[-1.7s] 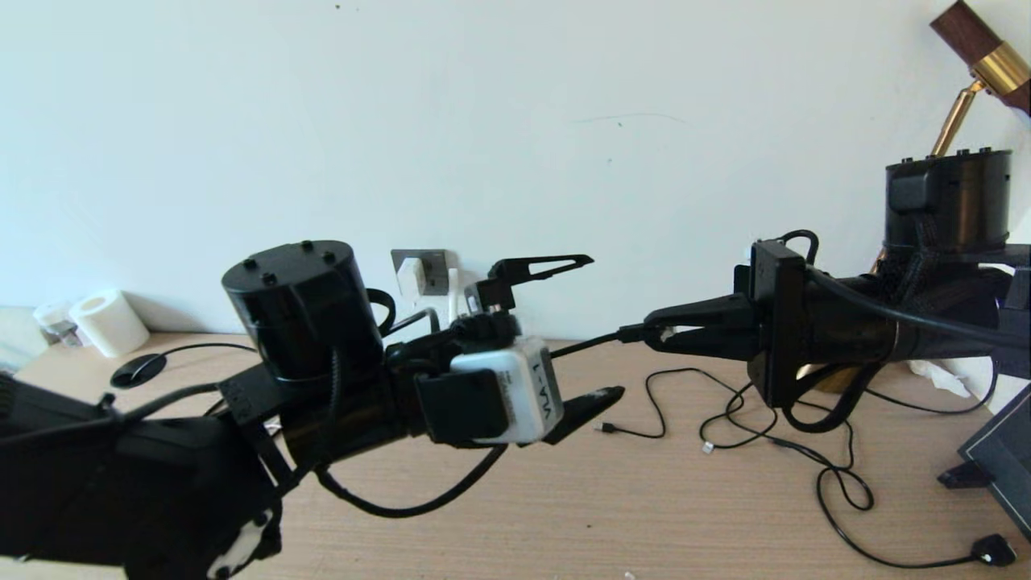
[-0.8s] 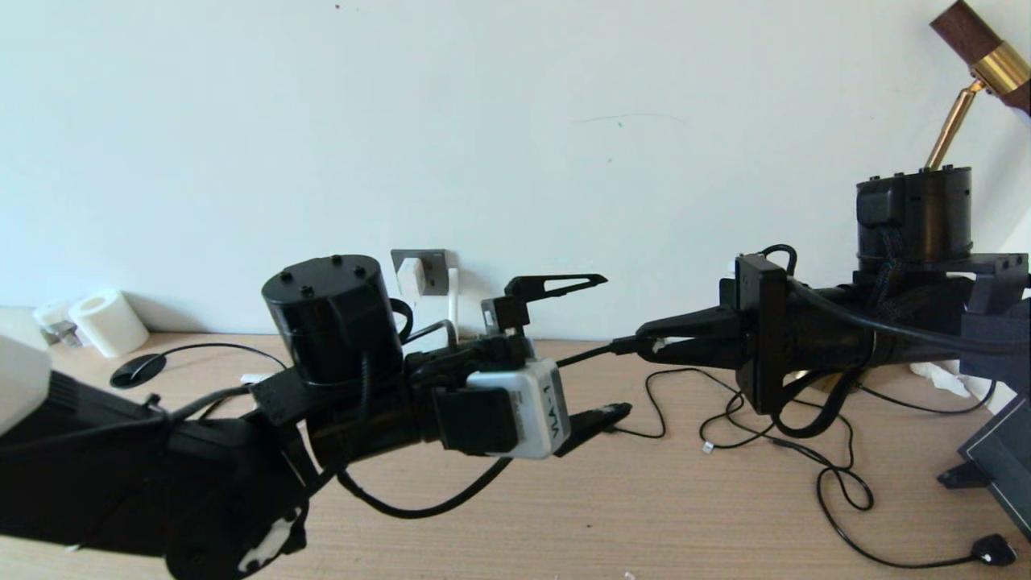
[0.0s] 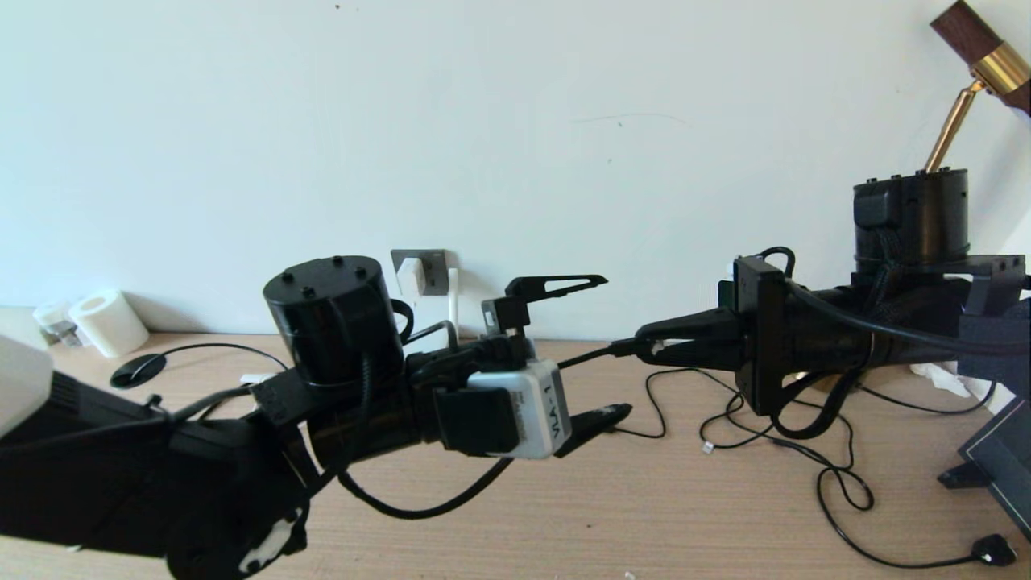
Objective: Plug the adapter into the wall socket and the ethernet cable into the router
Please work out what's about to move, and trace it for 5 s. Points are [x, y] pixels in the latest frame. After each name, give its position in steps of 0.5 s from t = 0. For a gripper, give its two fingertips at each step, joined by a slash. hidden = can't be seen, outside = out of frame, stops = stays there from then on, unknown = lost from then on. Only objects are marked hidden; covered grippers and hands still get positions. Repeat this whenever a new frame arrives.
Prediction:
black ethernet cable: [412, 382] [411, 383] [411, 383] [401, 384] [355, 390] [298, 423] [278, 438] stops
robot's left gripper: [602, 280]/[624, 402] [609, 313]/[620, 378] [617, 348]/[618, 354] [611, 349]/[613, 355] [528, 329]/[532, 334] [386, 374]/[391, 374] [360, 413]/[365, 412] [372, 415]/[376, 415] [368, 427]/[372, 427] [359, 428]/[363, 428] [371, 416]/[374, 416]
robot's right gripper: [642, 333]/[643, 343] [639, 337]/[640, 346] [637, 339]/[638, 349] [640, 308]/[646, 374] [712, 322]/[740, 377] [889, 465]/[989, 457] outside outside outside stops

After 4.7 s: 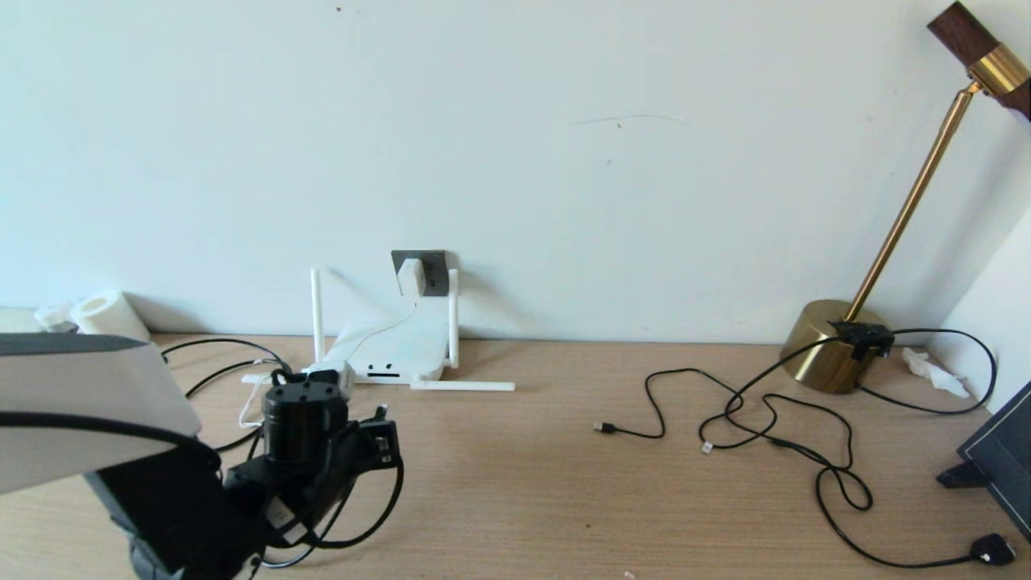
robot's left gripper: [369, 420]/[373, 420] [370, 414]/[373, 414] [369, 410]/[373, 410] [375, 405]/[379, 405] [377, 409]/[380, 408] [370, 406]/[374, 405] [372, 407]/[376, 407] [374, 404]/[377, 404] stops

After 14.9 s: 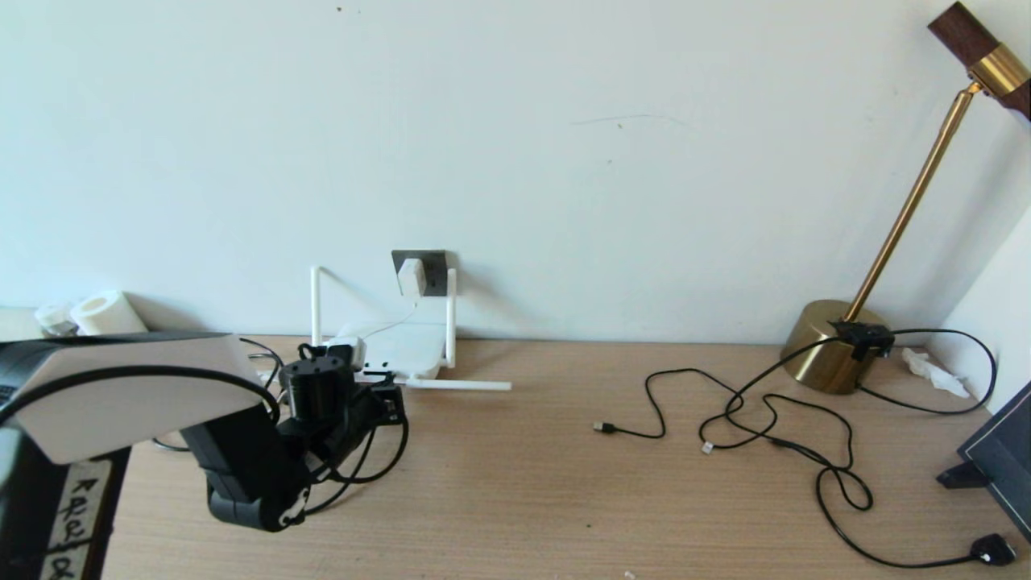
robot's left gripper: [383, 383]/[386, 383] [381, 382]/[384, 382] [365, 379]/[400, 379] [357, 380]/[409, 380] [353, 381]/[412, 381] [330, 336]/[378, 338] [152, 211]/[156, 211] outside outside outside outside

